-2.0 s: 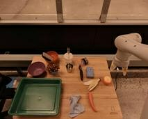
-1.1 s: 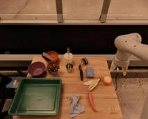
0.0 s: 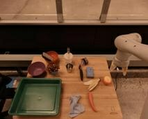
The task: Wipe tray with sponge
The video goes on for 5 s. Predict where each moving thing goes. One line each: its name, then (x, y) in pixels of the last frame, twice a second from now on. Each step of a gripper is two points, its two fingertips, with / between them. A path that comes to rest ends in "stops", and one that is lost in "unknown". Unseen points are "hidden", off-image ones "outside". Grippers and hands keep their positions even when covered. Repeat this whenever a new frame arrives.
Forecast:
robot's right gripper: (112, 71)/(127, 74) (108, 69)/(123, 73) (94, 67)/(107, 69) (94, 67)/(108, 69) (93, 69)/(105, 71) (92, 69)/(103, 72) (92, 70)/(103, 72) (88, 70)/(99, 72) (85, 72)/(95, 74) (88, 74)/(93, 75) (93, 72)/(94, 73)

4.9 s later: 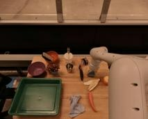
blue sponge: (91, 72) (93, 66) (80, 64) (77, 64) (71, 65) (60, 69) (44, 76) (41, 78) (36, 85) (36, 92) (40, 95)
robot's right gripper: (92, 73)/(93, 73) (94, 68)/(95, 68) (81, 65)/(82, 65) (78, 66)/(79, 66) (77, 66)/(77, 66) (63, 71)/(64, 70) (48, 79)/(49, 78) (45, 81)/(46, 80) (42, 86)/(43, 85) (38, 95)/(39, 94) (44, 96)/(45, 95)

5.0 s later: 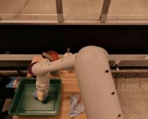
blue sponge: (40, 95) (42, 89) (32, 90) (36, 94) (36, 95) (34, 95) (32, 94) (39, 96) (43, 92) (38, 91) (35, 94)
robot's right gripper: (44, 96)/(45, 95) (46, 90)/(46, 89) (37, 91)/(38, 90) (38, 96)/(39, 95) (46, 95)/(47, 94) (43, 91)/(44, 90) (36, 94)/(37, 94) (42, 100)/(43, 99) (49, 92)/(49, 91) (43, 90)/(44, 89) (37, 96)/(38, 95)

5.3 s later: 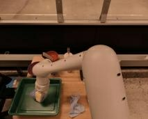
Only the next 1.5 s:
blue sponge: (38, 95) (36, 95) (34, 95) (32, 94)
robot's right gripper: (43, 97)/(43, 96) (48, 90)/(49, 89) (39, 90)/(40, 89) (38, 96)/(39, 96)

